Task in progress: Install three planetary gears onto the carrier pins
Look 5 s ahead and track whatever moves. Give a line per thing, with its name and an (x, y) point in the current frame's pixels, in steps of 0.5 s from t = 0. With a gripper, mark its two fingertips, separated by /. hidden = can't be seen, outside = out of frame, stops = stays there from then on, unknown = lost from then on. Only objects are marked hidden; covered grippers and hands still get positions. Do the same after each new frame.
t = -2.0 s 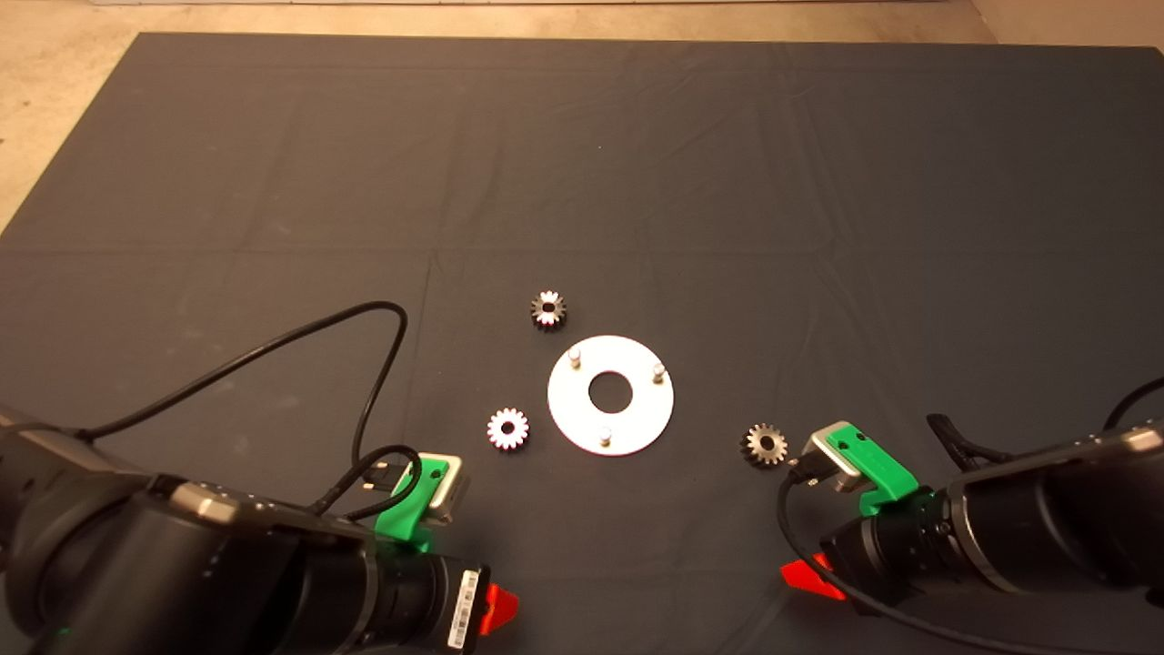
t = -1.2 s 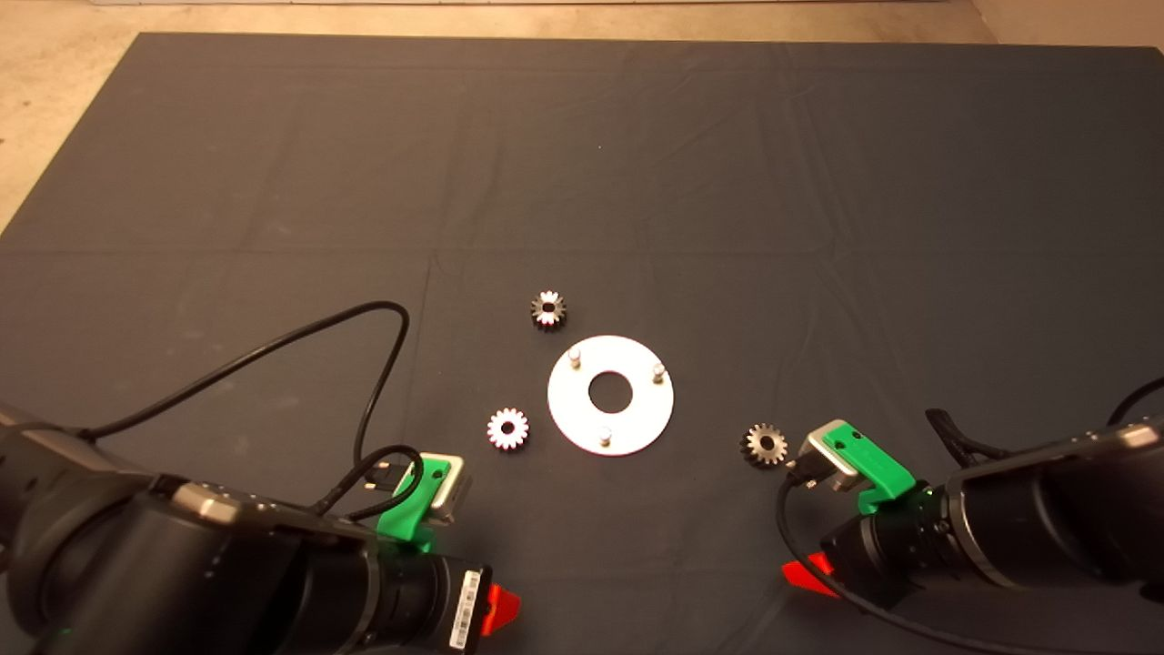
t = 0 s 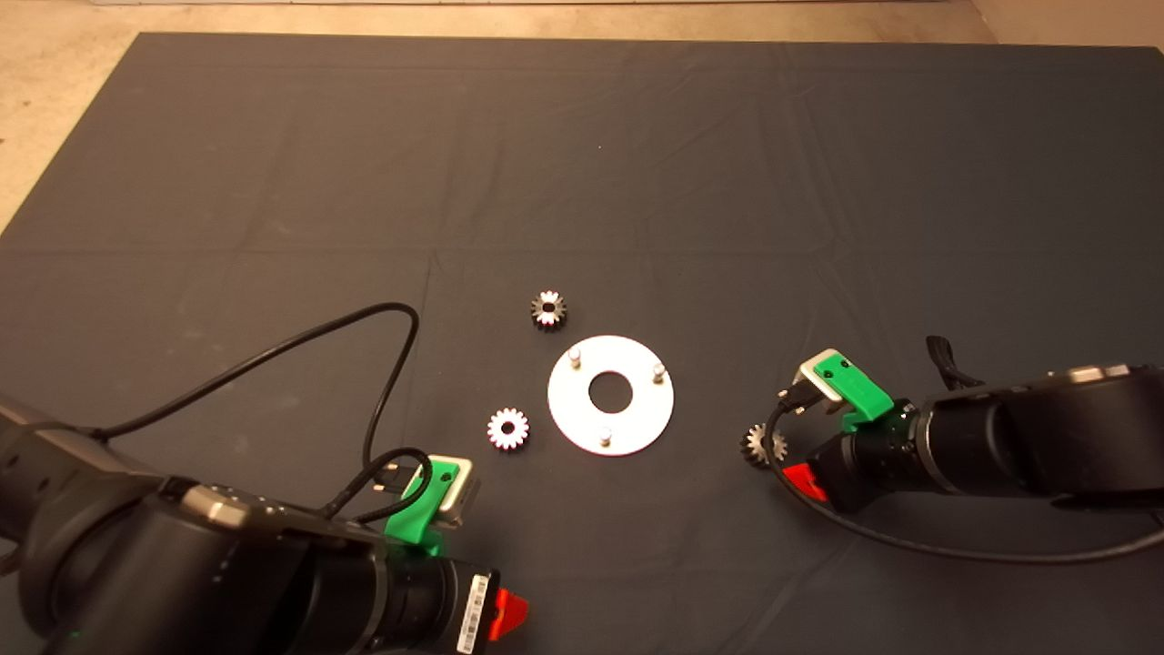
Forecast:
robot's right gripper: (785, 474)/(834, 443) (780, 466)/(829, 435) (754, 471)/(802, 437) (743, 463)/(790, 430) (742, 460)/(789, 427) (743, 474)/(789, 440) (750, 472)/(794, 439) (756, 463)/(790, 438) (759, 459)/(784, 440) stops

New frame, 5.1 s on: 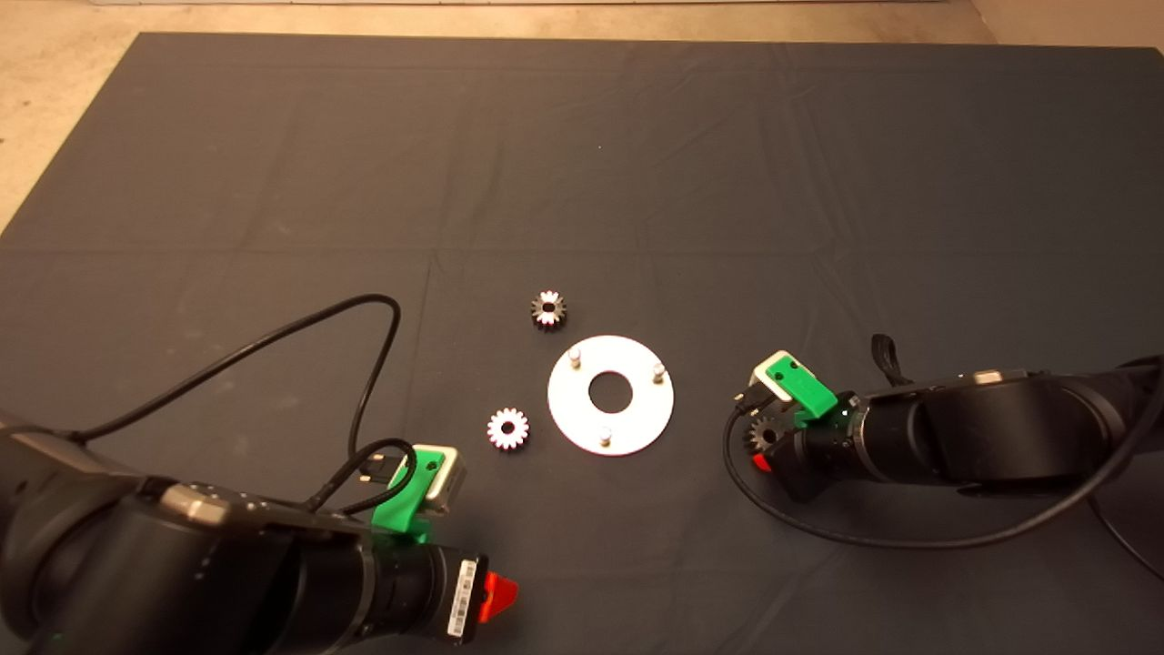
small metal gear: (768, 438) (811, 416) (855, 393) (848, 387) (773, 397) (701, 386) (673, 385) (671, 375) (663, 368) stops
robot's left gripper: (426, 579)/(503, 590) (439, 573)/(516, 588) (484, 574)/(561, 600) (508, 571)/(586, 603) (514, 567)/(592, 600) (516, 563)/(594, 595) (528, 564)/(608, 599) (533, 560)/(612, 594) stops
robot's right gripper: (764, 455)/(783, 441) (773, 465)/(791, 451) (854, 414)/(876, 401) (847, 418)/(868, 403) (768, 418)/(787, 402) (697, 402)/(716, 388) (675, 401)/(694, 386) (669, 387)/(688, 373) (659, 380)/(677, 366) stops

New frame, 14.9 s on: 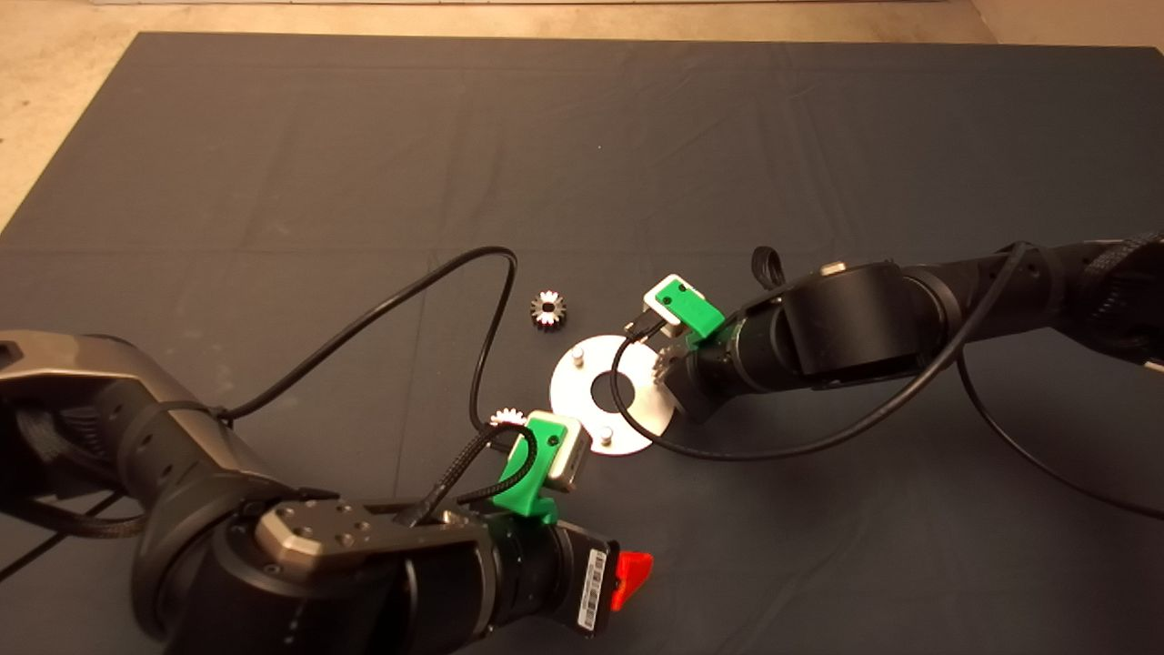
robot's left gripper: (556, 532)/(637, 559) (559, 528)/(640, 554) (573, 528)/(655, 555) (577, 522)/(658, 548) (576, 518)/(658, 542) (576, 518)/(657, 541) (577, 517)/(658, 540) (579, 510)/(660, 533) stops

